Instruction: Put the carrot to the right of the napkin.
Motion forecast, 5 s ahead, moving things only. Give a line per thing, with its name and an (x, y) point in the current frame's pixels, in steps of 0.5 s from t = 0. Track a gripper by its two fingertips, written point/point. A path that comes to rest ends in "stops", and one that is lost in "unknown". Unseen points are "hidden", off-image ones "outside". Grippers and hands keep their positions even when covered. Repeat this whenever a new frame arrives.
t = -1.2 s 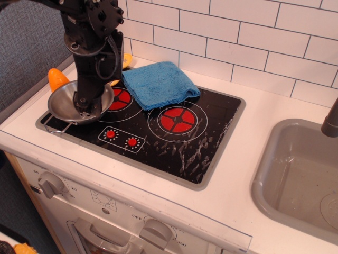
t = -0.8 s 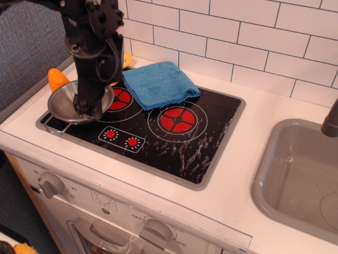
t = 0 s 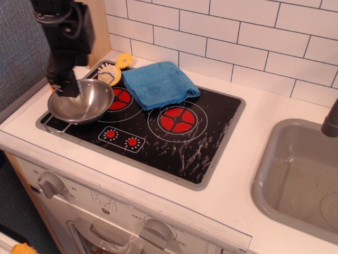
orange toy carrot: (60, 83) (60, 83) (60, 83) (60, 83) (61, 83) (60, 84) (54, 83) (67, 55) (102, 47) (160, 69) (174, 86)
black robot gripper: (67, 95)/(73, 86) (47, 79)/(54, 70) (43, 78)/(51, 69) (46, 85)/(53, 76) (52, 91)/(58, 81) (53, 91)/(59, 82) (48, 89)/(54, 80) (59, 62)/(65, 53) (93, 55)/(99, 46) (150, 77)/(156, 67) (164, 95)/(170, 84)

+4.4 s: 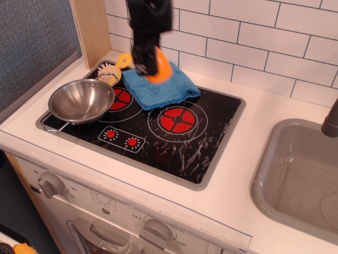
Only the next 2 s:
orange toy carrot: (157, 66) (171, 82) (185, 99) (196, 112) (196, 112)
black robot gripper: (147, 74)/(153, 63) (161, 92)/(167, 81) (175, 110)/(181, 98) (185, 119)/(191, 107) (180, 104)/(186, 93)

